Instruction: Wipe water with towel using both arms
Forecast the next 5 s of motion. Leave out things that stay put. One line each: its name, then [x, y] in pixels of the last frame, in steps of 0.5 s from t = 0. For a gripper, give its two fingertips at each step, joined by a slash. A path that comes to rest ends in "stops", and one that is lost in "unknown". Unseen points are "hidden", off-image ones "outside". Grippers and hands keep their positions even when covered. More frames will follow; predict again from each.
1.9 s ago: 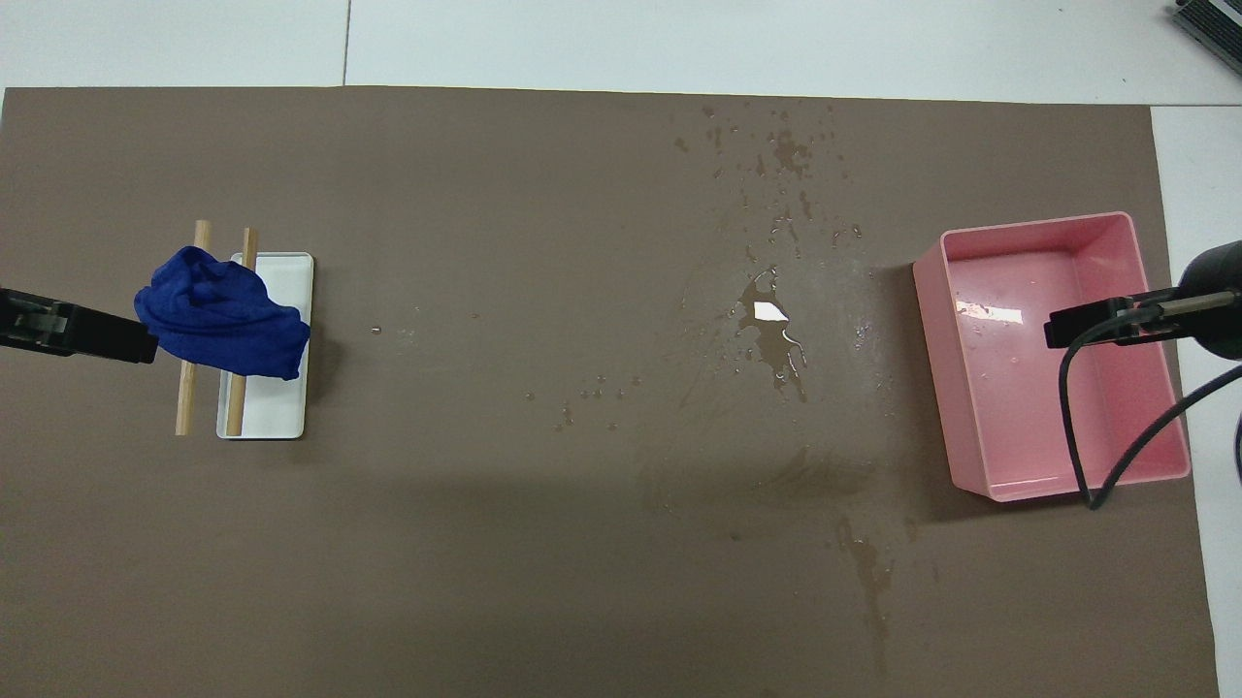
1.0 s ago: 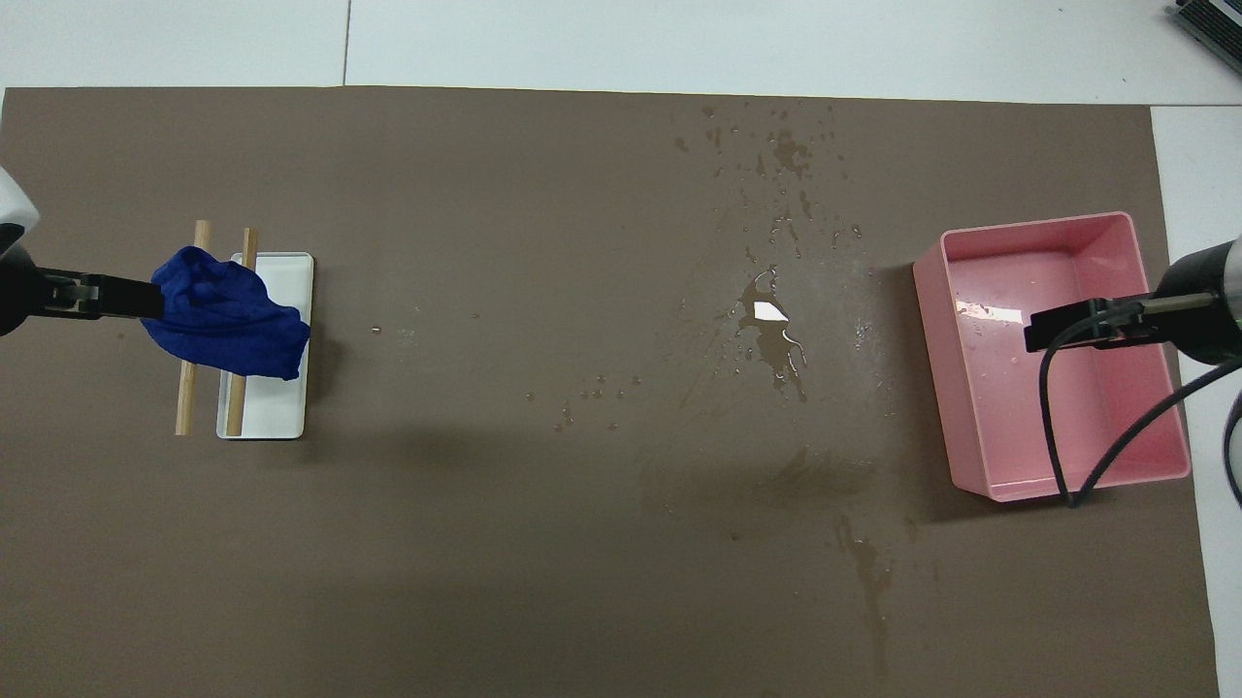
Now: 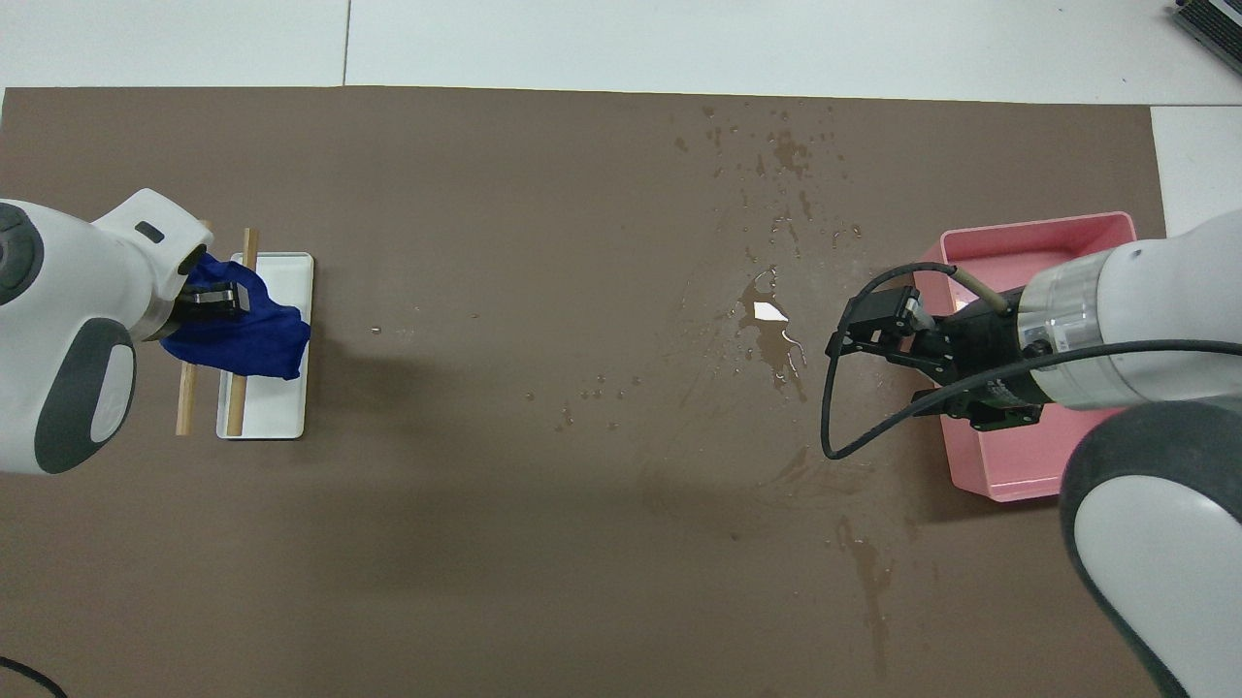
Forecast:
blue towel: [225, 320] [232, 313] [298, 290] [445, 310] [600, 368] [701, 388] [705, 386] [710, 385] [705, 404] [768, 458] [816, 462]
robot's left gripper: [226, 307]/[155, 315] [184, 301]/[171, 303] [252, 263]/[244, 271] [411, 274]/[410, 287] [602, 347]/[601, 360] [691, 371]/[690, 386] [712, 360]/[712, 375] [708, 363]/[709, 378] [701, 351]/[703, 383] [588, 231]/[587, 343] [460, 229]/[416, 317]
robot's right gripper: [909, 403]/[833, 350] [877, 445]/[800, 396] [878, 446]/[801, 397] [883, 441]/[806, 392] [785, 415]/[746, 325] [702, 417]/[677, 321] [703, 422]/[682, 327] [691, 400]/[677, 357] [682, 394]/[681, 391] [760, 469]/[760, 469] [811, 461]/[811, 461]

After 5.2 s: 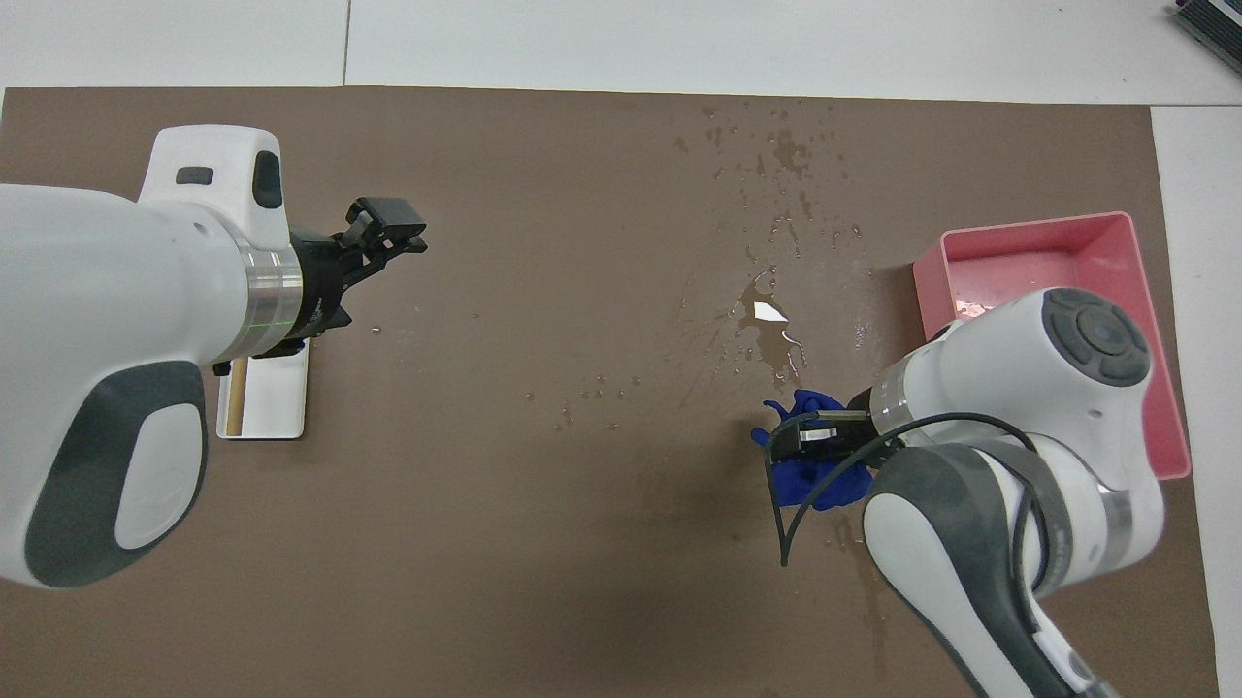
blue towel: [817, 452] [801, 422] [794, 389] [770, 327] [760, 283] [781, 263] [814, 236] [909, 205] [1053, 204] [1067, 255] [1005, 302]
robot's left gripper: [413, 240]/[346, 309] [259, 302]/[143, 302] [149, 334]/[31, 321] [160, 368]/[48, 357] [144, 354]/[35, 348] [126, 342]/[16, 334] [146, 345]/[36, 332] stops
robot's right gripper: [813, 460]/[813, 460] [798, 425]/[798, 425] [794, 381]/[794, 381] [763, 310]/[763, 310] [756, 267]/[756, 267] [783, 250]/[783, 250] [817, 219]/[817, 219] [928, 197]/[928, 197] [1113, 197]/[1113, 197] [1141, 228]/[1106, 264] [1175, 255]/[1096, 305]

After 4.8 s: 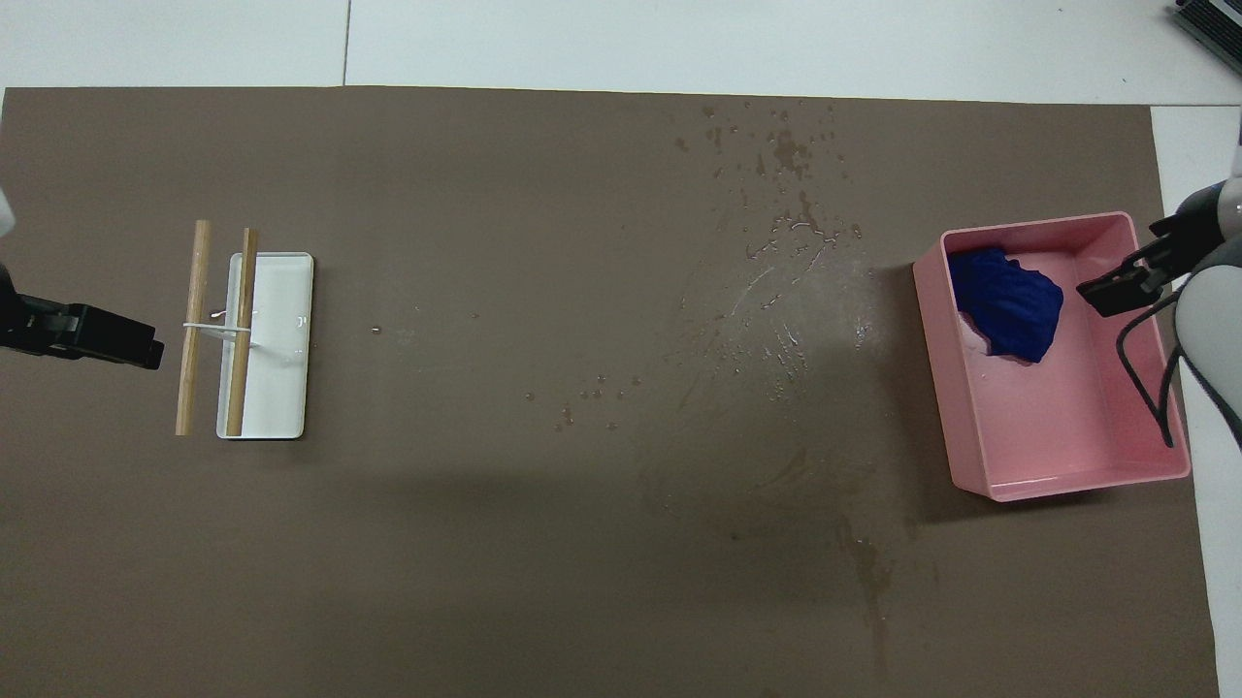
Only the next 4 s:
robot's right gripper: [1157, 236]/[1088, 292] [1174, 305]/[1079, 341] [1148, 370]/[1043, 382] [1103, 343]/[1000, 355] [1075, 332]/[977, 338] [1077, 327]/[979, 333] [1095, 331]/[997, 334] [1099, 329]/[1002, 332] [1122, 322]/[1020, 326]

